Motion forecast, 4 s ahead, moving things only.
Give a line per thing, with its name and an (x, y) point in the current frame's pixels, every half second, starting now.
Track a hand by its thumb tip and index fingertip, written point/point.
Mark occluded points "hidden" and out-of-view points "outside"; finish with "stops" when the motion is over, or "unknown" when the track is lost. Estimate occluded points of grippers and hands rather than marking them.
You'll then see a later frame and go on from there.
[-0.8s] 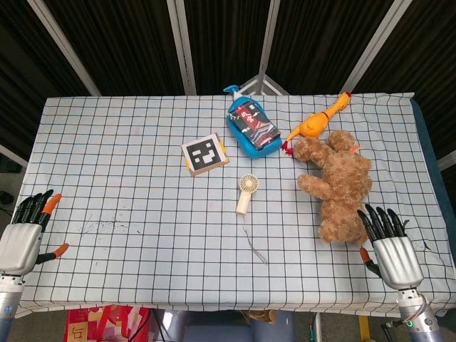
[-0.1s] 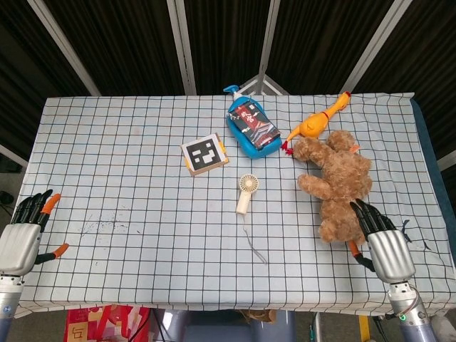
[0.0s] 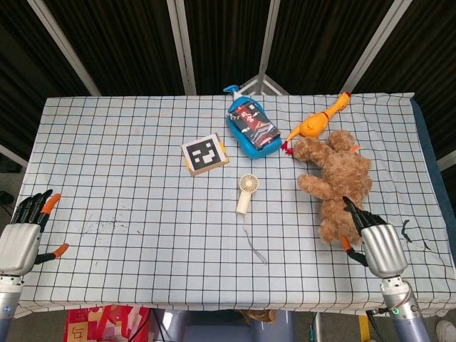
left hand: (68, 245)/(59, 194) (66, 244)/(57, 193) (64, 243)/(55, 192) (65, 243)/(55, 191) (65, 242)/(54, 191) stops
right hand: (343, 237)/(344, 197) (294, 229)/(286, 200) (268, 222)/(257, 196) (259, 218)/(249, 193) (256, 217)/(247, 192) (255, 219)/(246, 194) (252, 217)/(242, 192) (267, 218)/(256, 189) (296, 224)/(284, 191)

